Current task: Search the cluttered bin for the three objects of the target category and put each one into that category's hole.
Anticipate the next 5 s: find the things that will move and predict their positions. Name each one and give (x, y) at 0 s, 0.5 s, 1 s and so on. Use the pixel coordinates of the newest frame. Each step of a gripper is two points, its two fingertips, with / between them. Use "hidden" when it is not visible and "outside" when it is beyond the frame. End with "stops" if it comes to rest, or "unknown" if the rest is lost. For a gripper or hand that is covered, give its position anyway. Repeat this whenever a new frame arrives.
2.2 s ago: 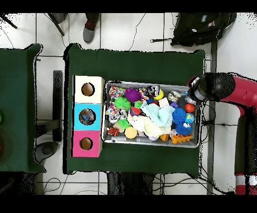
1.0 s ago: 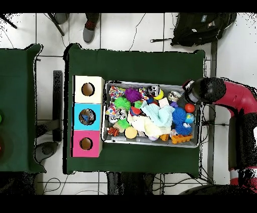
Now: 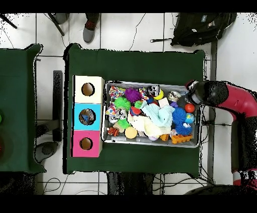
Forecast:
gripper: (191, 88)/(195, 92) (190, 91)/(195, 97) (186, 94)/(191, 99) (187, 96)/(192, 102) (188, 97)/(192, 102) (187, 97)/(192, 103) (187, 99)/(192, 105) (191, 98)/(196, 104) (193, 98)/(198, 103) (191, 98)/(196, 104) (189, 99)/(194, 105)

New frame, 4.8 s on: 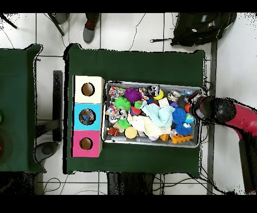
gripper: (190, 99)/(195, 104) (188, 100)/(193, 106) (186, 103)/(191, 108) (184, 105)/(190, 110) (187, 105)/(192, 110) (189, 104)/(194, 110) (185, 100)/(190, 105) (177, 99)/(184, 102) (174, 96)/(181, 98) (171, 86)/(179, 86) (166, 80)/(174, 79)

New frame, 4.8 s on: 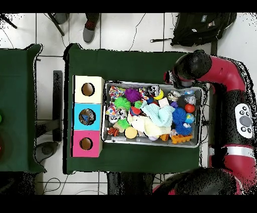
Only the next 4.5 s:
gripper: (167, 81)/(175, 80) (166, 80)/(174, 78) (167, 85)/(174, 82) (174, 82)/(182, 79) (186, 79)/(193, 75) (190, 80)/(197, 75) (190, 82)/(197, 78) (186, 88)/(193, 84) (183, 93)/(189, 89) (186, 95)/(192, 91)

